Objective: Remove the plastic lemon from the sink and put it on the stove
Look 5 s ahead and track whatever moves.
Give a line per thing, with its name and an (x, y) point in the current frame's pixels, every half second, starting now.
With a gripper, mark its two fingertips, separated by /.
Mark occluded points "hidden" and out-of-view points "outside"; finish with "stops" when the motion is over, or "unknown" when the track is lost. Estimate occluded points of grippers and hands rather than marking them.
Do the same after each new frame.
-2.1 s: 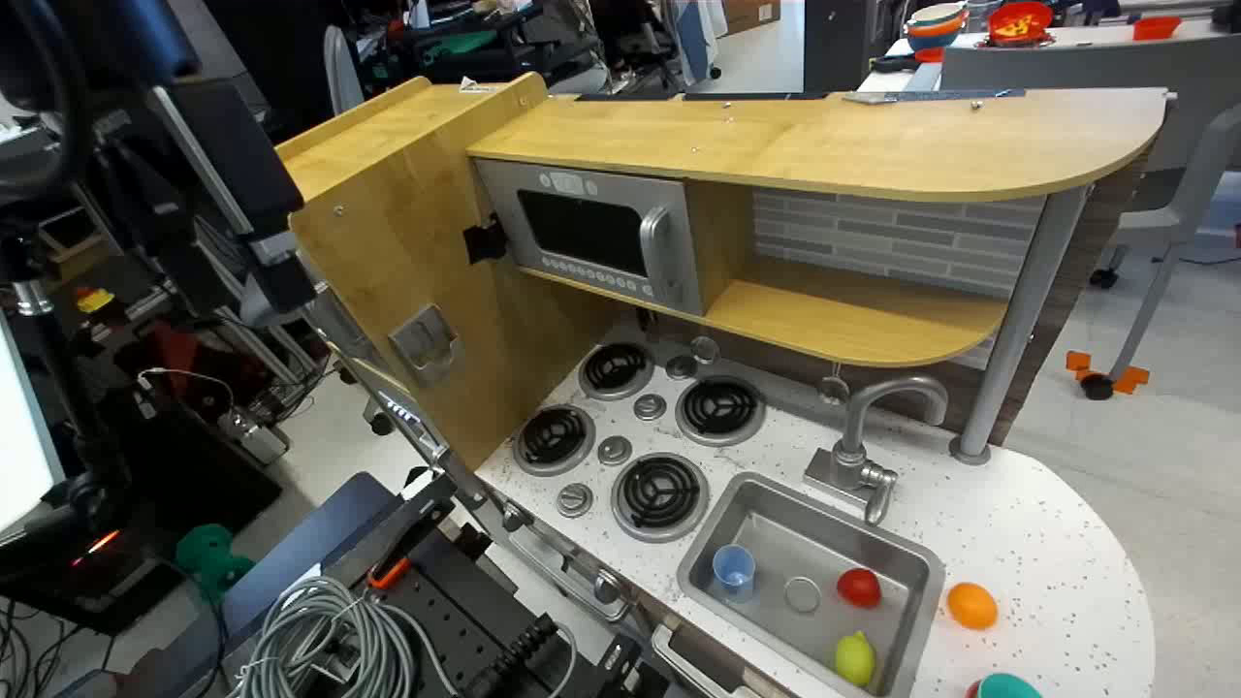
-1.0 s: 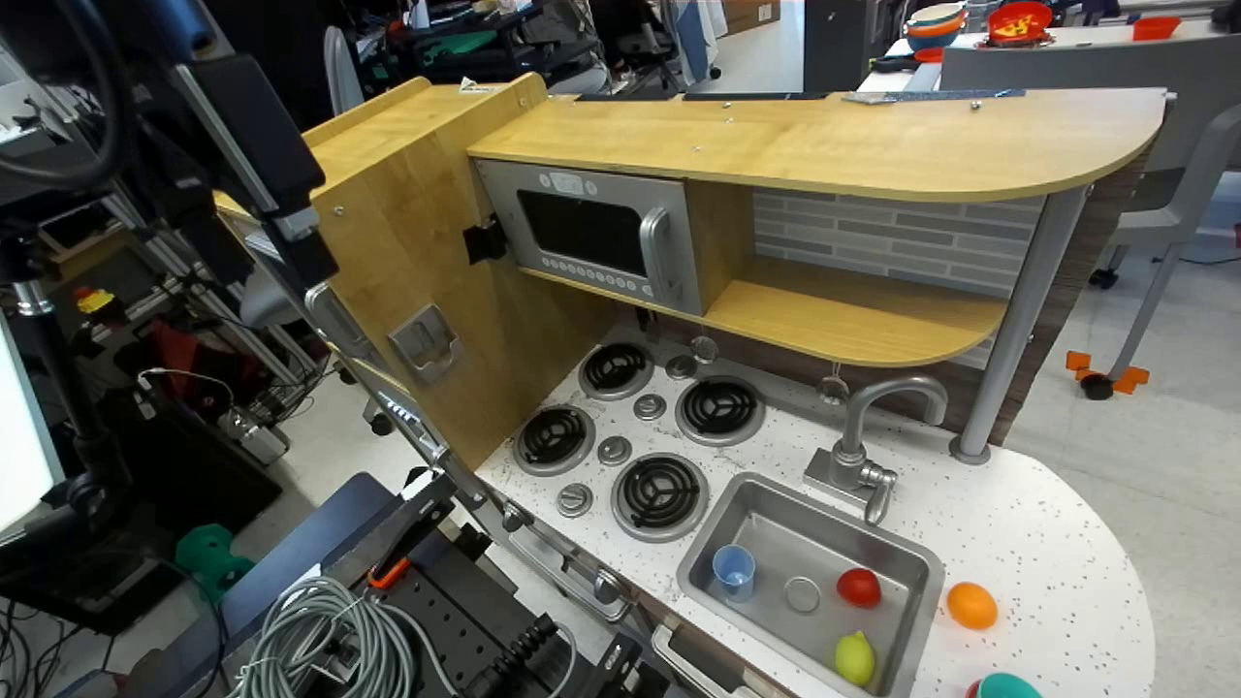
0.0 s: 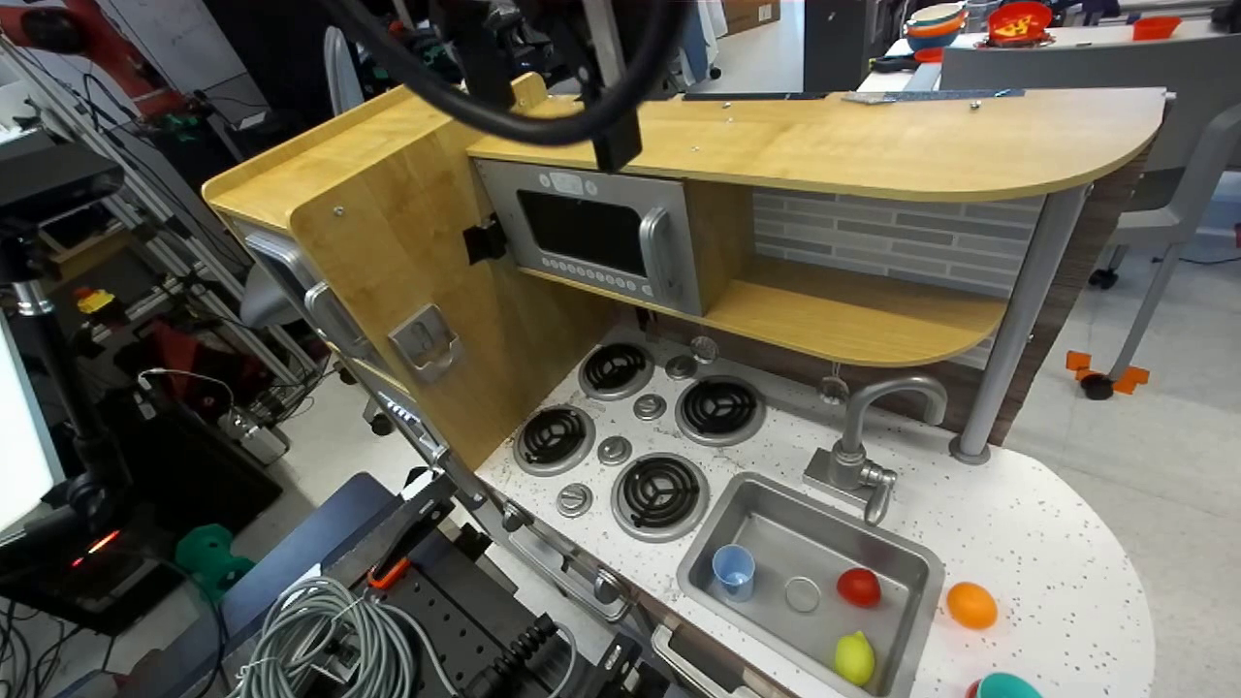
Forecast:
gripper: (614, 162)/(501, 116) (732, 191)/(606, 134) (857, 266)/(694, 185) (970, 418)/(792, 317) (897, 513)/(770, 429) (849, 564)/(749, 494) (884, 609)/(788, 544) (894, 648)/(802, 593) (895, 667)/(806, 617) (890, 679)/(805, 630) (876, 684)/(795, 638)

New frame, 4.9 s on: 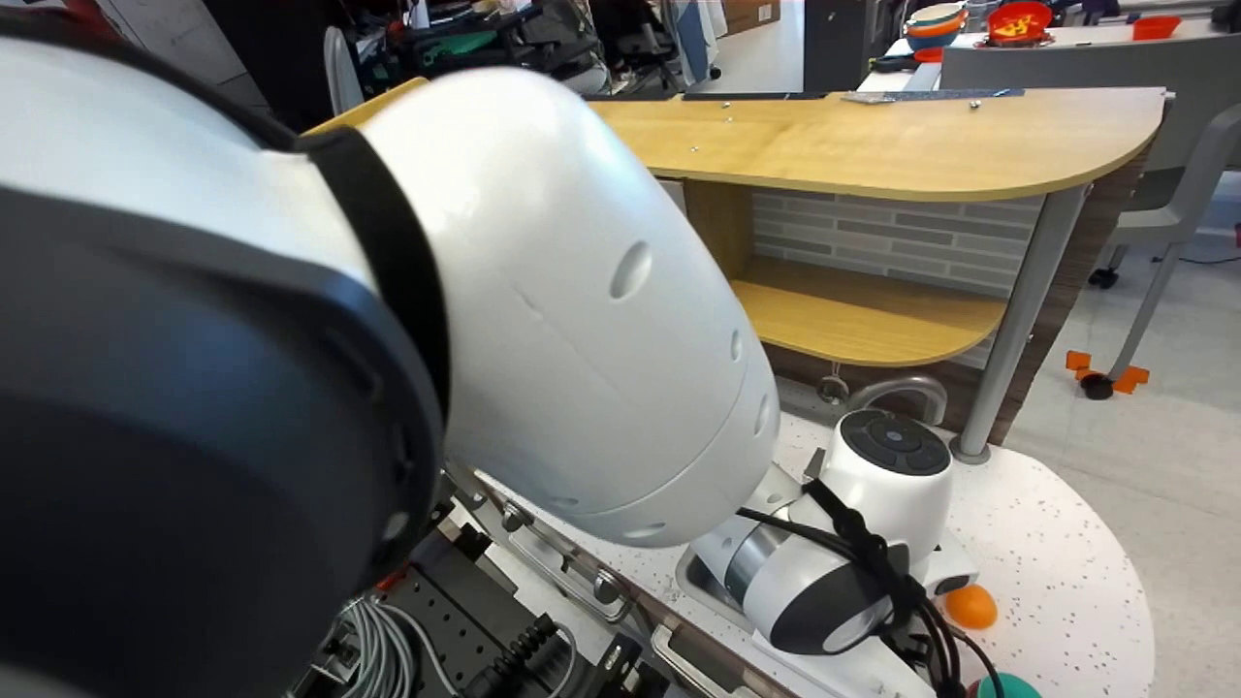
gripper: (879, 684)/(798, 638) (875, 680)/(794, 636) (872, 659)/(814, 637) (830, 635)/(800, 623) (815, 634)/(782, 619) (775, 602)/(741, 584) (689, 500)/(661, 490) (663, 492)/(638, 484) (683, 510)/(658, 503) (682, 503)/(658, 496) (670, 507)/(645, 501)

